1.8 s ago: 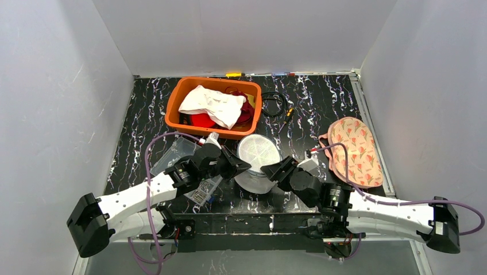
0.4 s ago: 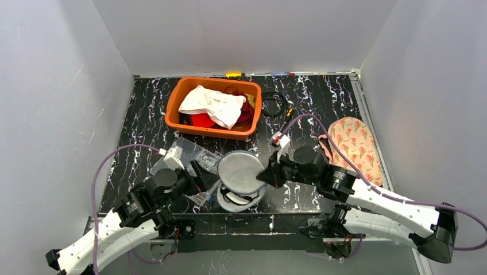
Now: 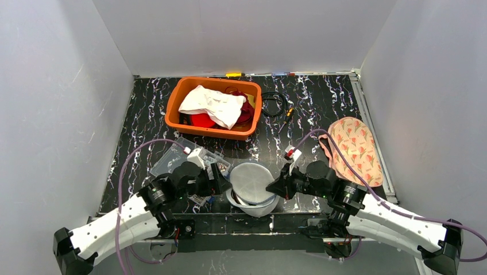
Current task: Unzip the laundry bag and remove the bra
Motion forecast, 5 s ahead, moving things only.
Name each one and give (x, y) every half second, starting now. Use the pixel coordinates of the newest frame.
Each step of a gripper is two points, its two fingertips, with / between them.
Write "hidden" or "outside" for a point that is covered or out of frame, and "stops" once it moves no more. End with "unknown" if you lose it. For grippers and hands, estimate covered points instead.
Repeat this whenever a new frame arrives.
white mesh laundry bag: (253, 189) (254, 189) (255, 190) (242, 183) (252, 173) (245, 171) (250, 172) (252, 172) (261, 168) (272, 169) (270, 168)
white bra with black straps: (248, 198) (248, 200) (249, 200) hidden hidden hidden hidden hidden (257, 165) stops
robot's left gripper: (217, 186)/(232, 185) (222, 188)/(233, 187) (231, 189)/(236, 190) (232, 175)/(233, 175) (239, 158)/(240, 158) (244, 155)/(245, 155) (249, 156)/(250, 155) (246, 157)/(247, 157) (246, 161)/(246, 160) (249, 168)/(250, 168) (248, 171)/(249, 171)
robot's right gripper: (267, 187)/(267, 187) (269, 187)/(269, 187) (270, 189)/(270, 189) (269, 185)/(277, 177) (274, 162)/(288, 159) (257, 158)/(273, 159) (253, 152)/(268, 157) (261, 155)/(262, 156) (288, 164)/(288, 164) (307, 162)/(317, 163) (276, 163)/(288, 161)

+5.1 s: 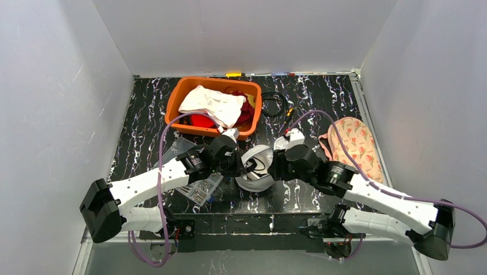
white mesh laundry bag: (268, 168) (268, 170) (268, 171) (267, 171) (264, 168) (264, 169) (264, 172) (263, 170) (263, 175) (262, 184) (261, 186)
white bra with black straps: (257, 167) (254, 171) (252, 174) (253, 173) (252, 171) (252, 173) (252, 178) hidden hidden (257, 183) (257, 185)
robot's left gripper: (246, 172)/(246, 172) (237, 175)/(238, 175) (231, 177)/(234, 177) (232, 179)/(235, 179) (231, 181)/(233, 181) (230, 182)/(231, 182) (231, 182)/(232, 182) (230, 184)/(230, 184) (228, 185)/(228, 185) stops
robot's right gripper: (268, 169)/(279, 167) (259, 175)/(268, 170) (257, 196)/(267, 189) (247, 181)/(259, 173) (239, 183)/(250, 175) (245, 177)/(246, 176) (247, 182)/(259, 175) (235, 184)/(249, 174) (250, 179)/(252, 178) (265, 183)/(265, 183) (256, 187)/(268, 182)

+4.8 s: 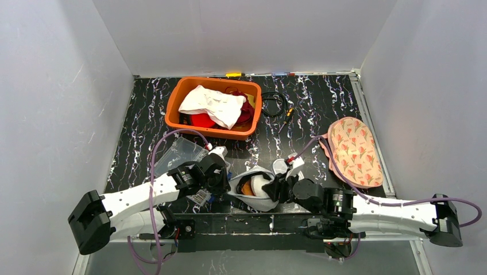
white bra with black straps: (258, 185) (256, 184) (254, 182) (252, 180) (250, 174) (259, 159) (277, 145) (285, 144) (280, 141) (274, 138) (268, 139)
robot's left gripper: (229, 188)/(230, 188) (228, 189)/(229, 189) (228, 189)/(229, 189) (229, 188)/(229, 188) (231, 187)/(232, 187) (235, 182)/(236, 182) (235, 171)/(240, 171) (225, 164)/(243, 162) (236, 149)/(252, 153) (253, 149)/(267, 148) (258, 152)/(265, 149)
robot's right gripper: (262, 186)/(269, 183) (248, 183)/(262, 176) (249, 188)/(256, 185) (249, 182)/(249, 182) (245, 182)/(245, 182) (255, 160)/(255, 160) (270, 145)/(270, 145) (273, 148)/(273, 148) (273, 155)/(273, 155) (267, 155)/(267, 155) (262, 157)/(262, 157)

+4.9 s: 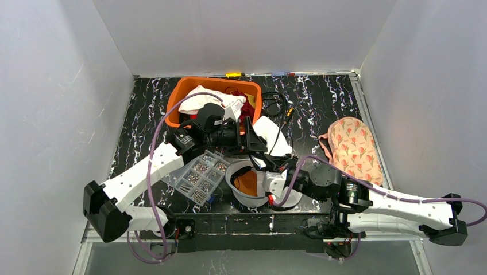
white bra with black straps: (269, 140) (257, 136) (244, 132) (216, 133) (222, 118) (224, 100) (228, 99) (236, 95) (235, 98) (233, 99) (231, 101)
robot's left gripper: (256, 152)/(267, 149) (260, 148)/(261, 147) (239, 136)/(240, 135) (209, 138)/(211, 138) (216, 116)/(217, 115) (217, 102)/(219, 101) (223, 99)/(224, 99) (230, 98)/(232, 98) (222, 104)/(233, 99) (219, 94)/(226, 92) (223, 103)/(227, 102)
robot's right gripper: (263, 157)/(263, 157) (254, 177)/(257, 151) (238, 135)/(257, 108) (292, 109)/(312, 115) (299, 134)/(318, 140) (294, 149)/(308, 156) (288, 154)/(302, 158) (286, 157)/(302, 158) (286, 158)/(302, 159) (284, 156)/(298, 157) (285, 154)/(298, 156)

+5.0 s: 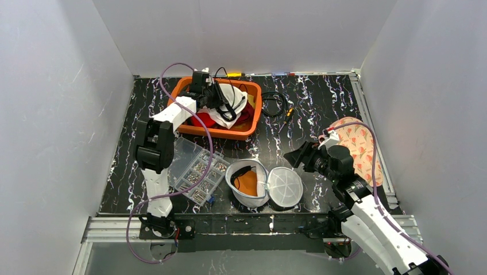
robot's left gripper: (223, 104)/(228, 102) (211, 99)/(222, 94) (218, 168)/(236, 169) (221, 181)/(231, 181) (230, 181)/(230, 181) (228, 184)/(228, 184) (225, 187)/(225, 187) (222, 188)/(223, 188) stops
robot's right gripper: (285, 154)/(298, 156) (285, 144)/(299, 143) (252, 179)/(264, 171) (249, 194)/(260, 185) (249, 194)/(263, 184) (232, 188)/(245, 179) (237, 188)/(246, 184) (235, 190)/(249, 181) (227, 192)/(240, 182) (238, 185)/(240, 184) (242, 182)/(242, 182)

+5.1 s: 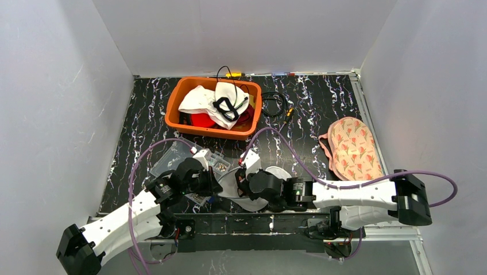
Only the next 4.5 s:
white mesh laundry bag: (255, 188) (260, 194) (259, 190) (262, 181) (265, 181) (260, 179) (268, 185) (271, 190) stops
orange bra with black straps: (245, 185) (240, 186) (252, 164) (264, 159) (263, 150) (277, 148) (278, 148) (278, 150) (273, 149) (273, 148)
robot's left gripper: (222, 189)/(222, 189) (230, 181)/(230, 181) (236, 173)/(237, 173) (245, 162)/(246, 162) (250, 166)/(251, 166) (240, 168)/(248, 167) (230, 145)/(249, 145) (248, 152)/(263, 153) (253, 157)/(268, 154) (260, 156)/(264, 155)
robot's right gripper: (242, 183)/(242, 183) (235, 194)/(235, 194) (251, 168)/(251, 168) (268, 156)/(268, 156) (262, 149)/(262, 149) (275, 147)/(275, 147) (271, 155)/(271, 155) (264, 160)/(264, 160) (260, 162)/(260, 162) (259, 161)/(259, 161)

